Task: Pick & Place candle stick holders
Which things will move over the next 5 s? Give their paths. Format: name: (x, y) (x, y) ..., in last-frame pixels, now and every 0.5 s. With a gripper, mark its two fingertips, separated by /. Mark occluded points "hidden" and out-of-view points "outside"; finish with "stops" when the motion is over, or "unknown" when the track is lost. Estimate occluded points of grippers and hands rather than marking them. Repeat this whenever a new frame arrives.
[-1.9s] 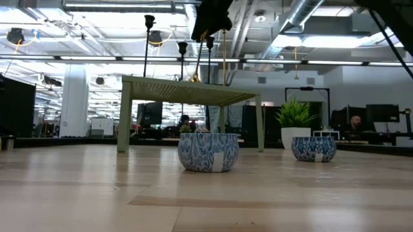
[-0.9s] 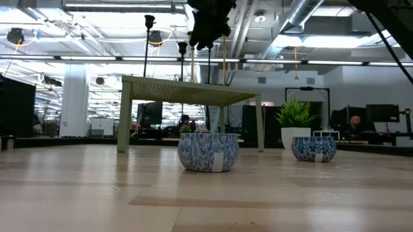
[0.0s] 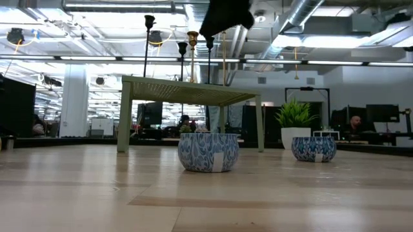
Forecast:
robot's right gripper: (201, 35)/(204, 38) (195, 65)/(195, 65) (194, 73)/(194, 73) (195, 76)/(195, 76) (193, 76)/(193, 76) (193, 74)/(193, 74) (190, 75)/(190, 75) (190, 76)/(190, 76) (191, 76)/(191, 76) (183, 55)/(183, 55) outside

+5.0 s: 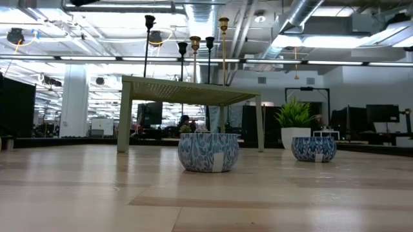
gold candlestick holder: hidden hidden hidden hidden hidden hidden hidden hidden (158, 8) (154, 27) (148, 37)
robot's left gripper: outside outside outside outside outside outside outside outside outside (154, 10)/(154, 9) (153, 31)/(153, 31)

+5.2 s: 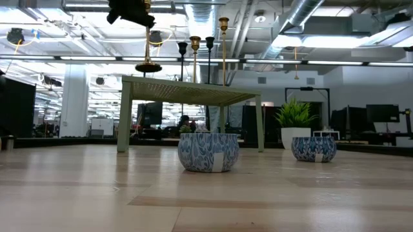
gold candlestick holder: (148, 37) (148, 44) (148, 49) stops
robot's left gripper: (151, 24)/(151, 24) (151, 38)/(152, 37) (153, 43)/(153, 42) (152, 43)/(154, 42) (149, 39)/(153, 36) (124, 41)/(129, 34) (110, 25)/(111, 23) (107, 19)/(107, 19) stops
robot's right gripper: outside outside outside outside outside (231, 17)/(238, 26) (206, 54)/(207, 54) (202, 54)/(202, 54) (202, 72)/(202, 72) (195, 77)/(195, 77) (196, 79)/(196, 79)

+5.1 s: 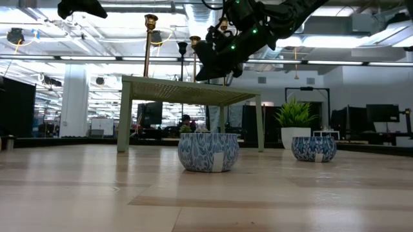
dark blue patterned candle tin: (314, 149) (314, 149) (314, 149) (314, 149) (314, 149) (314, 149) (314, 149) (314, 149) (314, 149) (297, 126) (267, 88)
robot's right gripper: (196, 79)/(196, 79) (195, 78)/(195, 78) (194, 76)/(194, 76) (194, 71)/(194, 71) (238, 46)/(238, 46) (348, 59)/(337, 69) (329, 116)/(314, 123) (313, 146)/(298, 147) (314, 161)/(302, 160) (313, 140)/(304, 142) (259, 80)/(261, 86)

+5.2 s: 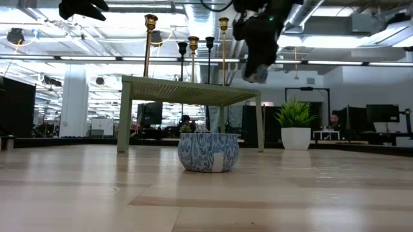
dark blue patterned candle tin: (256, 73) (246, 76) (242, 79) (238, 81) stops
robot's left gripper: (106, 21)/(109, 13) (106, 21)/(109, 13) (106, 21)/(109, 13) (106, 21)/(109, 13) (106, 21)/(109, 13) (106, 21)/(109, 13) (106, 21)/(109, 12) (104, 23)/(105, 12) (77, 32)/(75, 12) (35, 17)/outside (39, 52)/(16, 13)
robot's right gripper: (246, 77)/(249, 82) (237, 84)/(241, 87) (230, 82)/(235, 85) (229, 88)/(233, 91) (229, 88)/(233, 91) (230, 78)/(235, 82) (274, 40)/(277, 51) (312, 25)/(314, 42) (304, 22)/(305, 48) (317, 29)/(315, 52) (323, 36)/(318, 56)

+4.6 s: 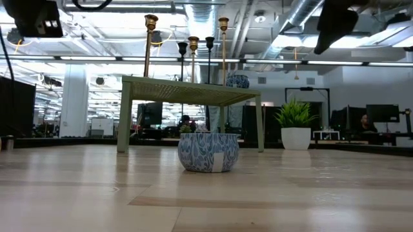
orange patterned candle tin: hidden hidden hidden hidden hidden hidden (17, 77) (86, 51) (162, 39) (198, 48) (196, 62)
robot's left gripper: (31, 25)/outside (39, 55)/(11, 8) (8, 87)/outside (10, 124)/outside outside outside outside (128, 48)/(135, 15) (176, 37)/(192, 14) (196, 61)/(215, 46) (192, 72)/(212, 60)
robot's right gripper: (319, 30)/(316, 53) (327, 36)/(320, 57) (332, 33)/(324, 55) stops

